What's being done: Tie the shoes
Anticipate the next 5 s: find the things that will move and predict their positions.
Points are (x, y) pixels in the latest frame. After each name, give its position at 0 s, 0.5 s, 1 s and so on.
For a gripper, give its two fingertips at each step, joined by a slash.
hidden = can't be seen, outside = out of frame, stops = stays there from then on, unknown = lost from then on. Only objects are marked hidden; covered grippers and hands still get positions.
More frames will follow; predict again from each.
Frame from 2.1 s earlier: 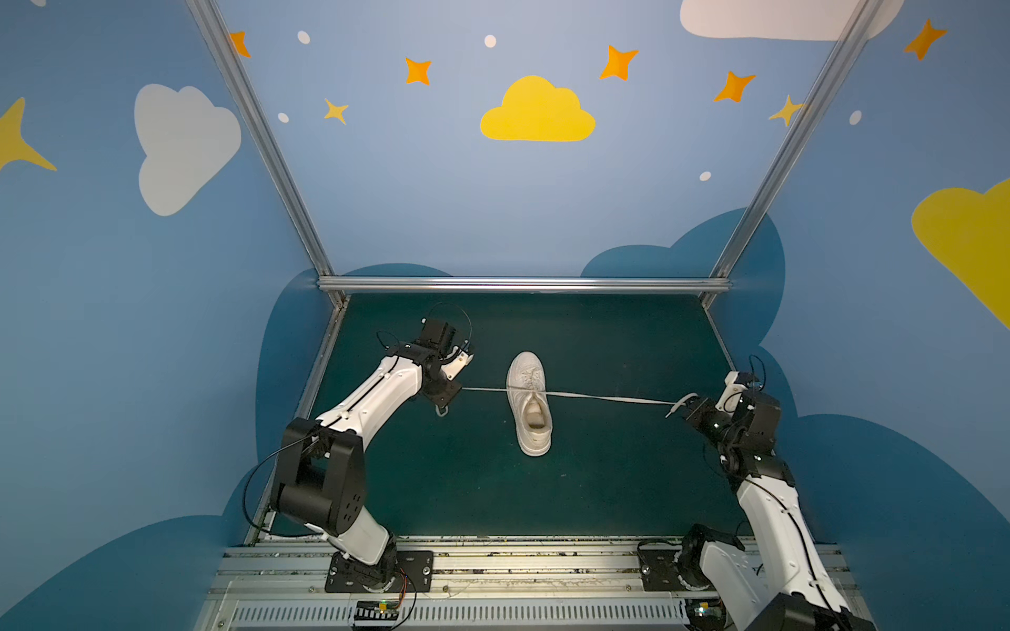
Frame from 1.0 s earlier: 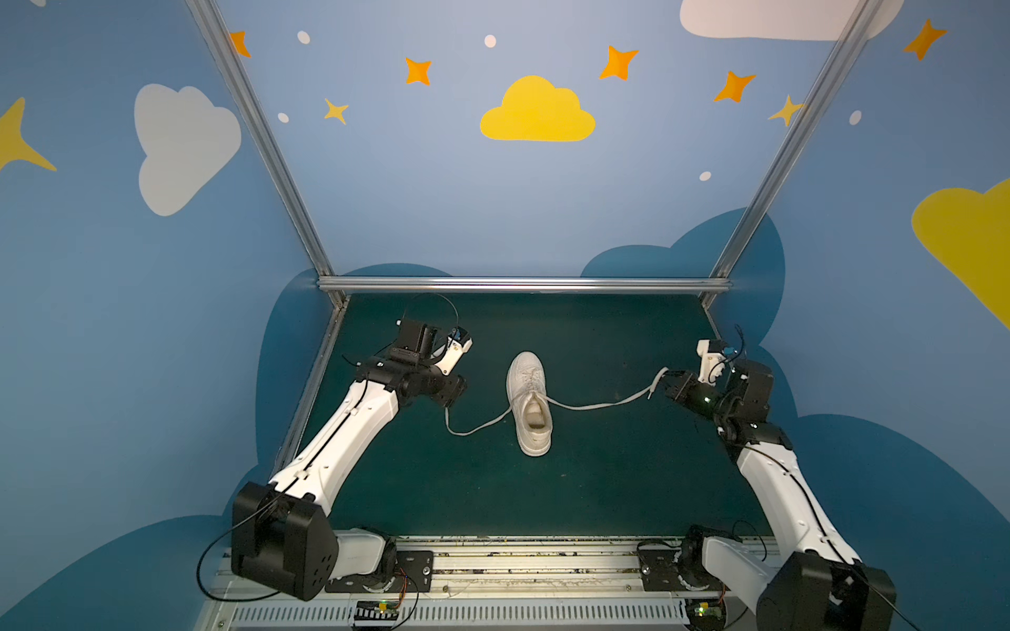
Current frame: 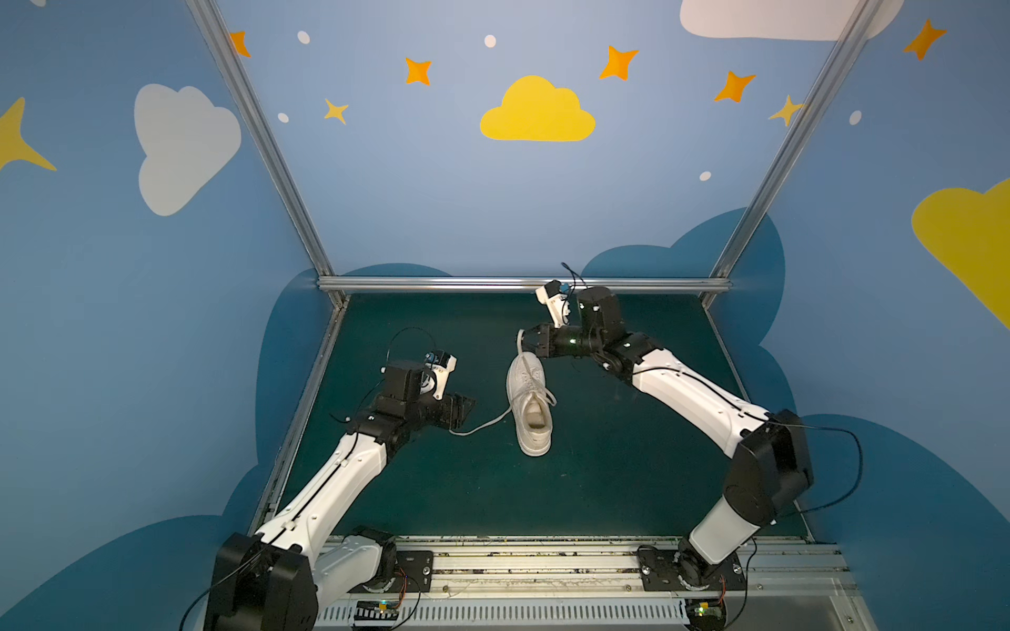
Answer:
left gripper: (454, 428)/(451, 428) (459, 434)/(467, 420) (458, 435)/(467, 421) (458, 435)/(467, 421) (458, 436)/(467, 422) (468, 437)/(477, 422) (484, 435)/(493, 419) (494, 433)/(502, 417) (495, 434)/(503, 418) (499, 429)/(500, 425) (510, 404)/(511, 401)
right gripper: (522, 334)/(522, 338) (479, 337)/(479, 340) (470, 349)/(470, 352) (459, 353)/(459, 357) (462, 353)/(458, 366) (493, 345)/(489, 357) (556, 341)/(556, 353) (607, 348)/(612, 361) (619, 352)/(627, 366) stops

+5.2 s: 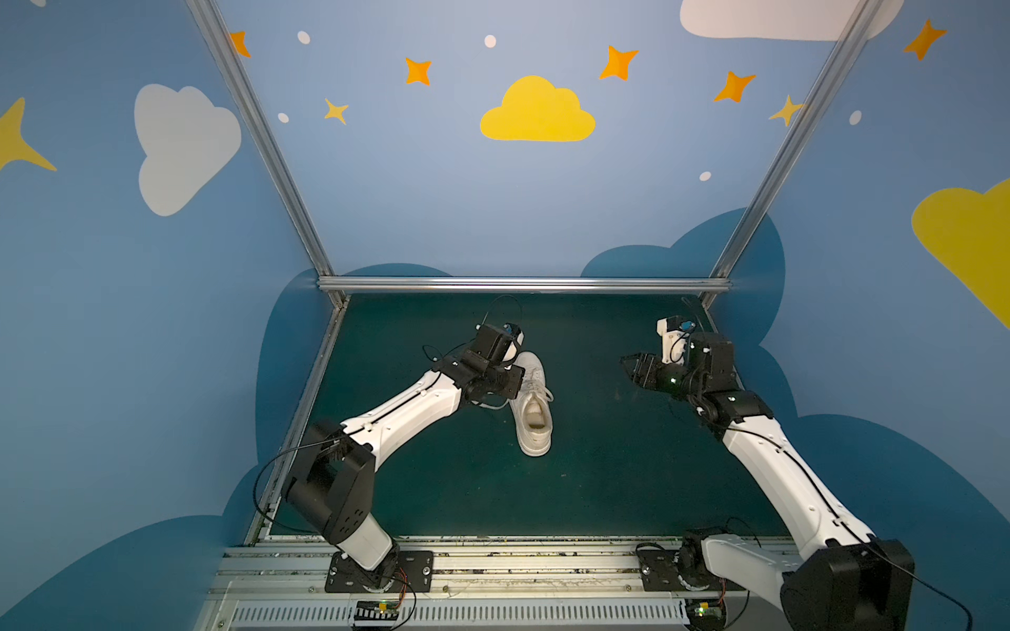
left gripper: (514, 393)/(516, 390) (527, 386)/(528, 383) (537, 382)/(539, 379) (544, 383)/(546, 380) (546, 388)/(555, 376) (543, 377)/(554, 363) (494, 382)/(508, 369) (491, 392)/(503, 385) (503, 391)/(506, 382) (511, 390)/(514, 380) (515, 390)/(518, 380)
right gripper: (622, 358)/(628, 372) (622, 358)/(629, 372) (622, 358)/(630, 372) (623, 358)/(630, 372) (622, 361)/(628, 375) (617, 366)/(623, 379) (603, 383)/(610, 392) (587, 394)/(596, 403) (580, 396)/(589, 405) stops

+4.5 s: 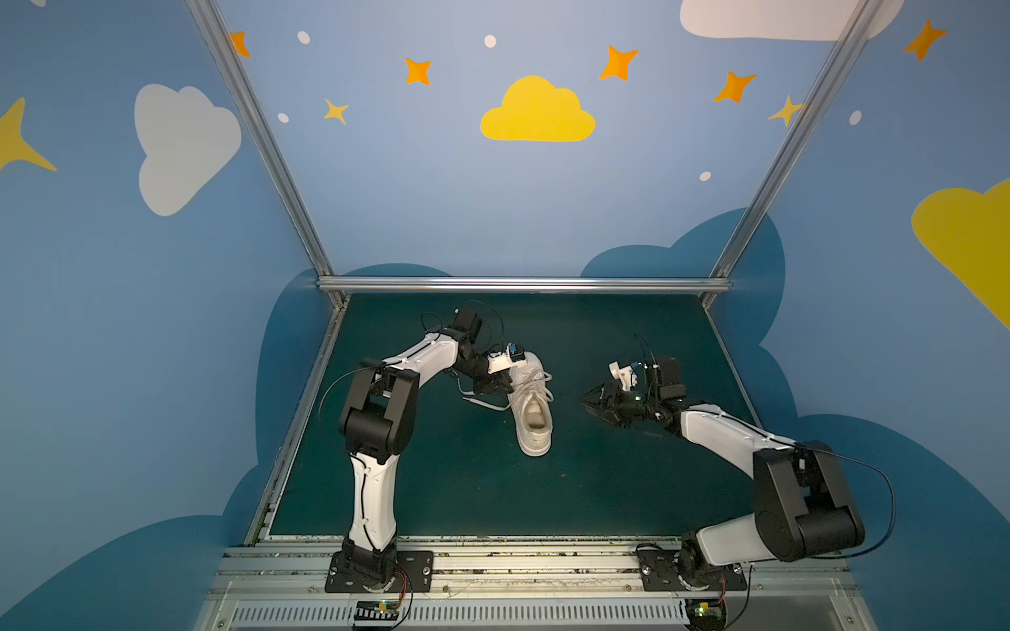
left gripper: (511, 390)/(514, 380) (515, 390)/(518, 380) (512, 385)/(515, 378) (515, 381)/(518, 374) (520, 383)/(524, 376) (524, 385)/(527, 379) (527, 387)/(530, 381) (531, 389)/(534, 383) stops
right gripper: (578, 398)/(587, 407) (578, 398)/(584, 408) (568, 400)/(573, 410) (559, 399)/(563, 408) (553, 397)/(557, 405) (552, 392)/(553, 401) (550, 388)/(551, 398) stops

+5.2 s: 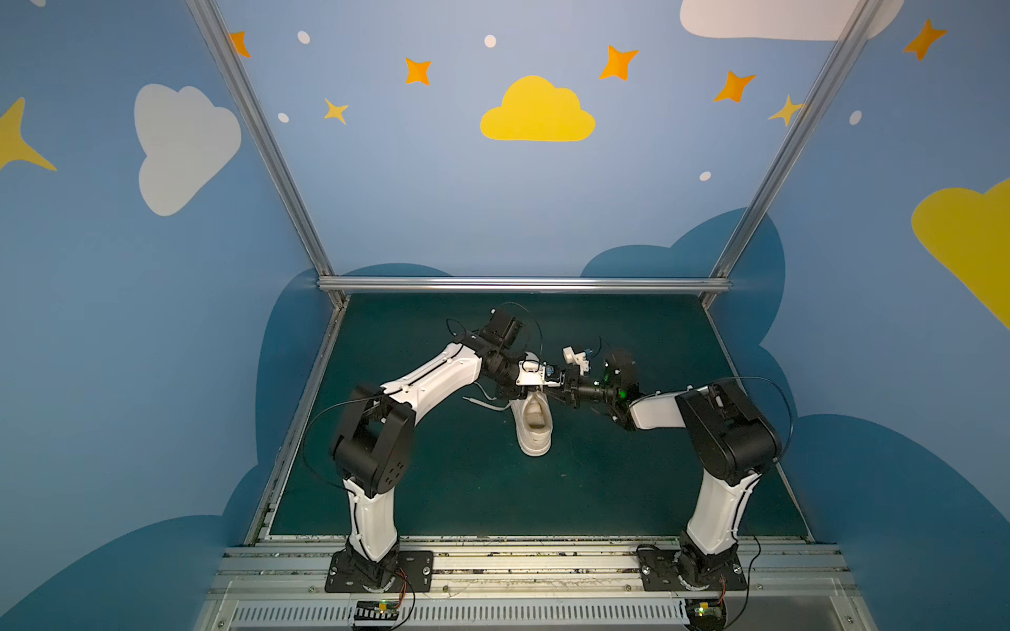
left gripper: (537, 391)/(540, 385) (537, 390)/(540, 383) (530, 385)/(533, 379) (524, 371)/(533, 366) (531, 379)/(542, 374) (537, 385)/(549, 380) (541, 385)/(554, 379) (543, 388)/(554, 382) (544, 391)/(555, 385) (548, 388)/(553, 385) (549, 384)/(552, 383)

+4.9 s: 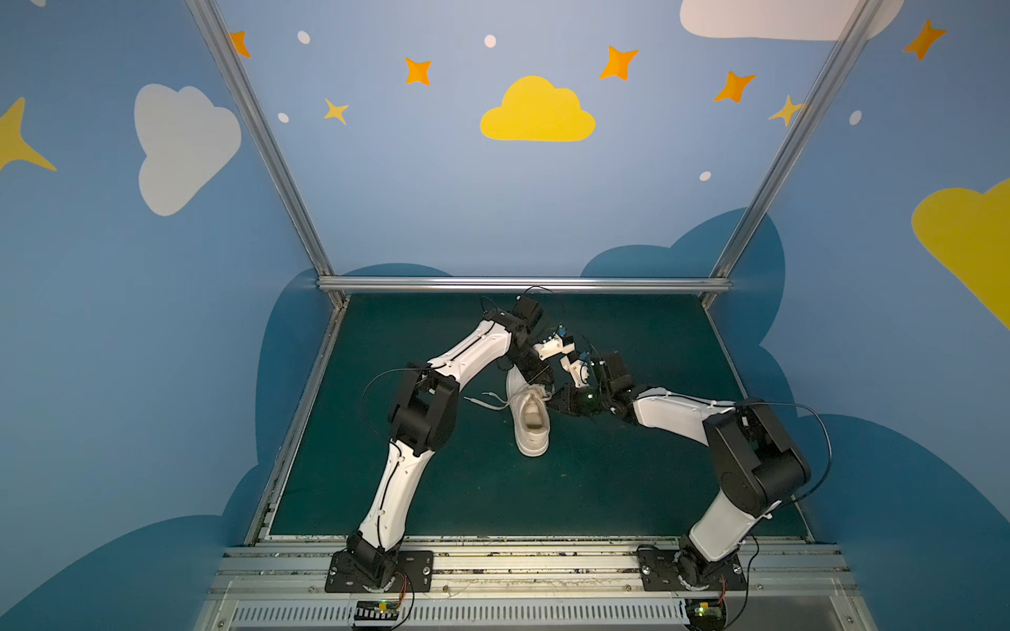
left gripper: (549, 386)/(552, 385) (549, 375)/(552, 374) (537, 366)/(540, 363) (531, 370)/(539, 365) (525, 375)/(538, 367) (522, 382)/(537, 375) (524, 383)/(538, 377) (526, 381)/(541, 374) stops

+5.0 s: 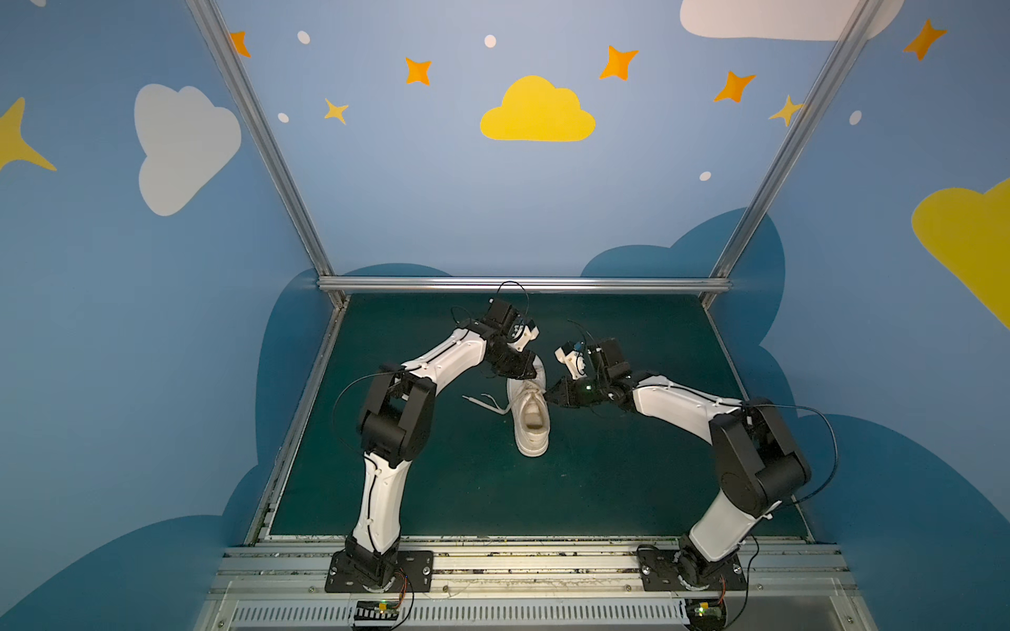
left gripper: (532, 379)/(535, 375) (535, 366)/(537, 363) (530, 364)/(532, 361) (529, 360)/(531, 357) (524, 361)/(525, 358) (515, 367)/(517, 364) (505, 371)/(506, 368) (494, 373)/(496, 370) (489, 377)/(491, 374) stops
right gripper: (546, 391)/(546, 394) (546, 394)/(546, 398) (549, 399)/(549, 402) (557, 399)/(557, 403) (564, 401)/(564, 404) (573, 401)/(573, 404) (581, 400)/(581, 403) stops

